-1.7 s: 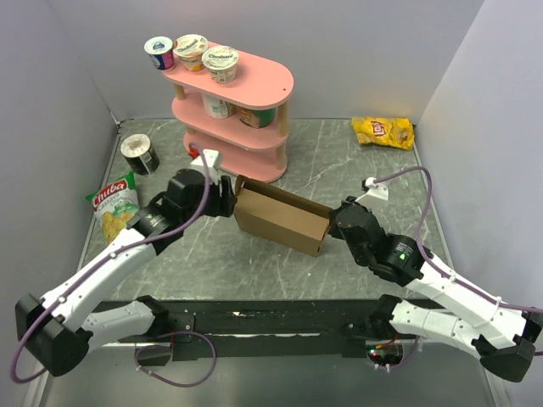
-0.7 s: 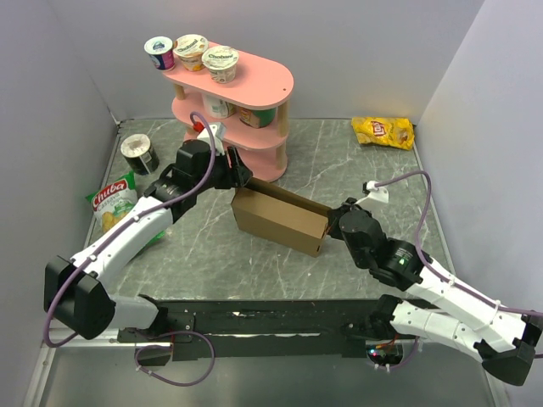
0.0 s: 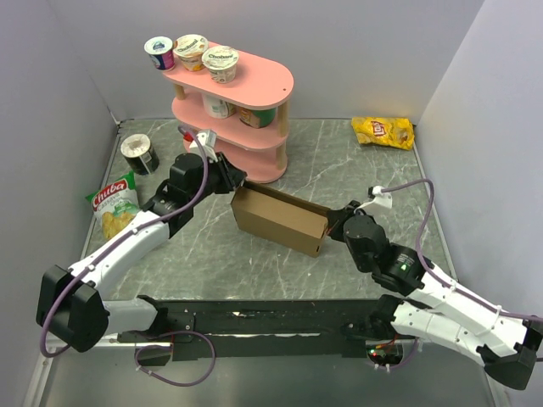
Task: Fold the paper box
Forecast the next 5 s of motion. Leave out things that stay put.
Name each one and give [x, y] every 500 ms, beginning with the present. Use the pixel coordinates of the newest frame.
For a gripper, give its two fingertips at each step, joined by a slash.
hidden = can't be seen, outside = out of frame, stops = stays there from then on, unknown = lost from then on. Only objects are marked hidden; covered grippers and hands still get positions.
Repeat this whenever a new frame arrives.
brown cardboard box: [281, 217] [277, 219] [276, 220] [276, 220] [276, 220] [276, 220] [276, 220] [276, 220] [275, 222] stops
robot's left gripper: [240, 174]/[244, 173] [234, 176]/[238, 176] [235, 175]/[239, 175] [236, 175]/[239, 175] [236, 176]/[240, 176] [235, 178]/[239, 178] [236, 179]/[240, 180] [236, 180]/[240, 180] [237, 180]/[241, 180] [237, 184]/[240, 184] [221, 190]/[241, 186]
robot's right gripper: [328, 216]/[328, 216] [323, 221]/[323, 221] [322, 223]/[322, 223] [322, 228]/[322, 228] [324, 250]/[334, 253] [329, 253]/[356, 256] [293, 200]/[320, 190] [275, 205]/[287, 192] [281, 205]/[281, 205] [279, 210]/[279, 210] [279, 211]/[279, 211]

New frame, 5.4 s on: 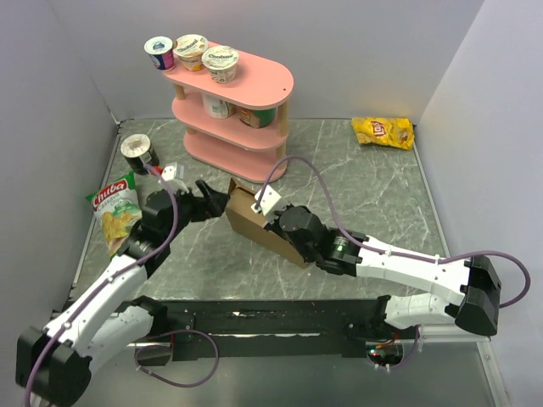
robot's left gripper: [205, 198]/[228, 195] [210, 199]/[230, 199] [222, 178]/[234, 180] [228, 180]/[237, 183] [239, 179]/[240, 180] [235, 183]/[235, 183] [230, 187]/[230, 187] [228, 189]/[228, 189] [226, 189]/[226, 189] [225, 188]/[225, 188] [219, 190]/[232, 191]

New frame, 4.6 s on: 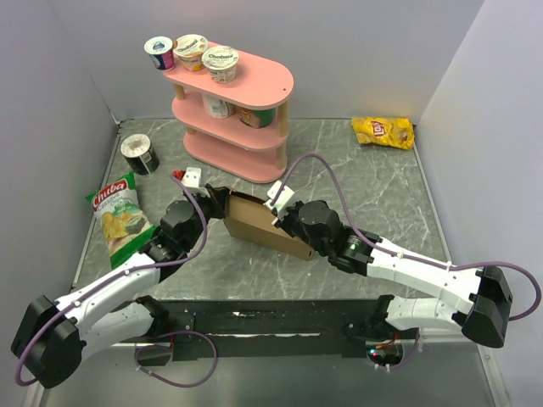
brown cardboard box: [268, 224] [270, 224] [271, 225] [271, 225] [271, 225] [270, 224] [270, 224] [269, 222] [274, 211] stops
robot's left gripper: [226, 188]/[226, 188] [218, 190]/[232, 191] [225, 192]/[232, 193] [228, 191]/[232, 192] [230, 191]/[230, 191] [229, 192]/[229, 192] [229, 193]/[229, 193] [227, 194]/[227, 194] [230, 191]/[230, 191] [224, 201]/[233, 197] [210, 202]/[236, 197]
robot's right gripper: [279, 207]/[279, 207] [280, 207]/[280, 207] [280, 207]/[280, 207] [280, 207]/[280, 207] [280, 208]/[280, 208] [280, 208]/[280, 208] [280, 208]/[280, 208] [278, 207]/[281, 204] [276, 212]/[301, 190] [276, 202]/[300, 197] [273, 205]/[294, 208]

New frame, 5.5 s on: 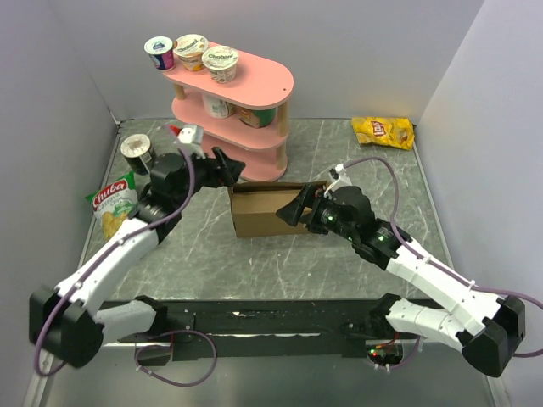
brown cardboard box: [277, 209] [277, 209] [273, 207] [267, 202] [261, 198] [257, 195] [256, 194] [256, 193] [257, 192] [259, 192] [263, 192]
robot's left gripper: [221, 161]/[244, 163] [243, 176]/[251, 178] [244, 189]/[251, 190] [230, 185]/[243, 184] [210, 170]/[233, 166] [185, 179]/[207, 180] [202, 200]/[221, 207] [211, 197]/[223, 204] [218, 196]/[227, 201] [227, 195]/[234, 200] [238, 201]/[244, 206]
robot's right gripper: [278, 211]/[299, 217] [282, 209]/[303, 217] [290, 196]/[309, 205] [282, 183]/[300, 190] [272, 182]/[290, 190] [272, 172]/[286, 178] [272, 173]/[284, 178] [271, 174]/[283, 178] [272, 174]/[282, 178] [274, 173]/[283, 176] [276, 172]/[283, 175]

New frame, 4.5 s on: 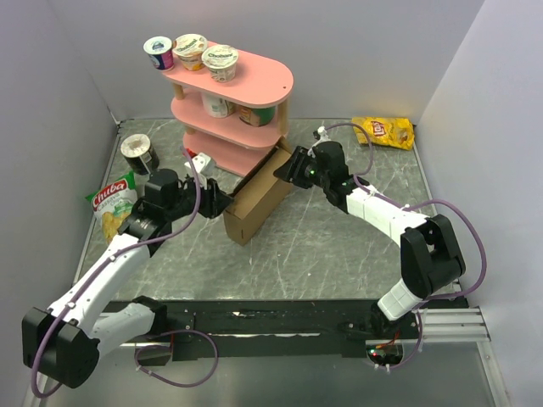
robot's left gripper: [227, 195]/[234, 200] [238, 201]/[244, 206] [249, 208]/[255, 213] [252, 210]/[257, 212] [252, 209]/[260, 211] [235, 218]/[261, 225] [227, 194]/[254, 200] [224, 189]/[248, 194] [231, 196]/[251, 200] [231, 194]/[248, 197] [230, 201]/[247, 208]
robot's right gripper: [274, 173]/[283, 176] [276, 172]/[283, 175] [274, 172]/[281, 175] [271, 171]/[278, 173] [269, 171]/[276, 173] [264, 170]/[284, 176] [258, 162]/[279, 169] [256, 167]/[279, 172] [256, 172]/[273, 176] stops

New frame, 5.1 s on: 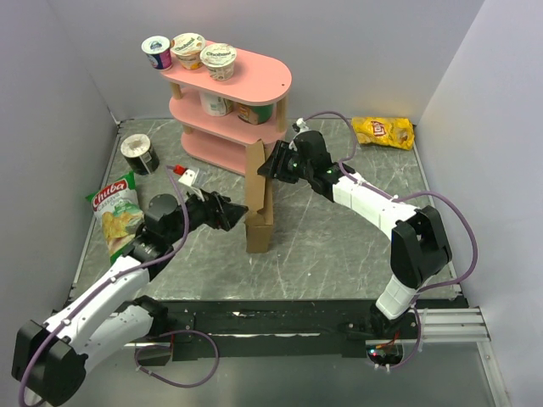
brown cardboard box: [260, 198] [259, 198] [258, 199] [257, 200] [256, 203] [256, 205] [256, 206] [256, 211] [255, 219] stops
robot's left gripper: [230, 199]/[247, 207] [247, 203]/[259, 213] [258, 211]/[263, 215] [262, 211]/[265, 214] [264, 216]/[267, 220] [266, 216]/[273, 227] [244, 190]/[269, 209] [214, 162]/[239, 164] [229, 153]/[250, 159] [231, 154]/[252, 161] [233, 153]/[254, 161]
robot's right gripper: [259, 172]/[270, 175] [259, 172]/[269, 175] [259, 173]/[267, 176] [259, 174]/[266, 176] [258, 176]/[264, 178] [258, 178]/[263, 179] [262, 177]/[265, 178] [261, 182]/[262, 182] [260, 191]/[281, 191] [258, 231]/[277, 227] [251, 236]/[274, 231]

